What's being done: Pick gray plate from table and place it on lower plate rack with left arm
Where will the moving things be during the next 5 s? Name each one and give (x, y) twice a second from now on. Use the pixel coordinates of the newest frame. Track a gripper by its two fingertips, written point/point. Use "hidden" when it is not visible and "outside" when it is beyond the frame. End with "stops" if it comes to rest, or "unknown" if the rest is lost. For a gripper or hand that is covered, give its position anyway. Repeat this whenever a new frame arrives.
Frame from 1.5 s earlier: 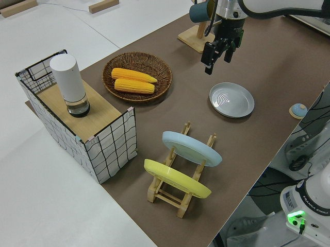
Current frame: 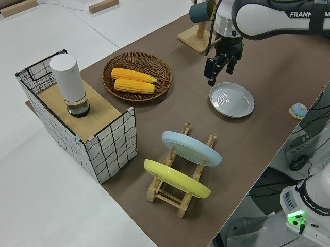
gray plate: (232, 100) (232, 100) (232, 100) (231, 100) (231, 100) (231, 98) (232, 94) (233, 90) (234, 83) (235, 73) (235, 65)
robot's left gripper: (228, 72)/(212, 83) (227, 86)/(212, 98) (228, 98)/(215, 110) (229, 103)/(217, 115) (227, 105)/(215, 117) (221, 111)/(218, 115) (220, 112)/(220, 112) (220, 101)/(220, 101) (221, 99)/(221, 99) (222, 89)/(222, 89) (224, 75)/(224, 75)

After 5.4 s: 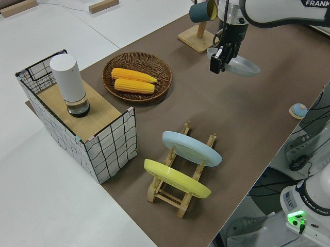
gray plate: (234, 62) (230, 69) (226, 76) (222, 84) (219, 95) (215, 102) (212, 109) (209, 115) (207, 120) (205, 125) (204, 126)
robot's left gripper: (220, 74)/(220, 74) (214, 83)/(214, 83) (213, 93)/(213, 93) (215, 89)/(215, 89) (213, 98)/(213, 98) (206, 107)/(206, 107) (207, 110)/(207, 110) (205, 118)/(205, 118) (202, 127)/(202, 127) (198, 128)/(198, 128) (194, 129)/(194, 129)

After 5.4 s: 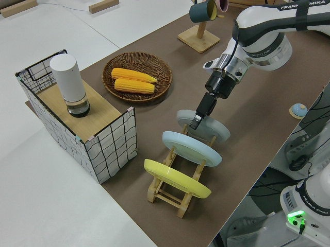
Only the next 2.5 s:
robot's left gripper: (193, 131)/(192, 129) (194, 125)/(192, 122) (199, 109)/(195, 112) (209, 84)/(203, 93) (230, 55)/(219, 67) (236, 49)/(220, 61)

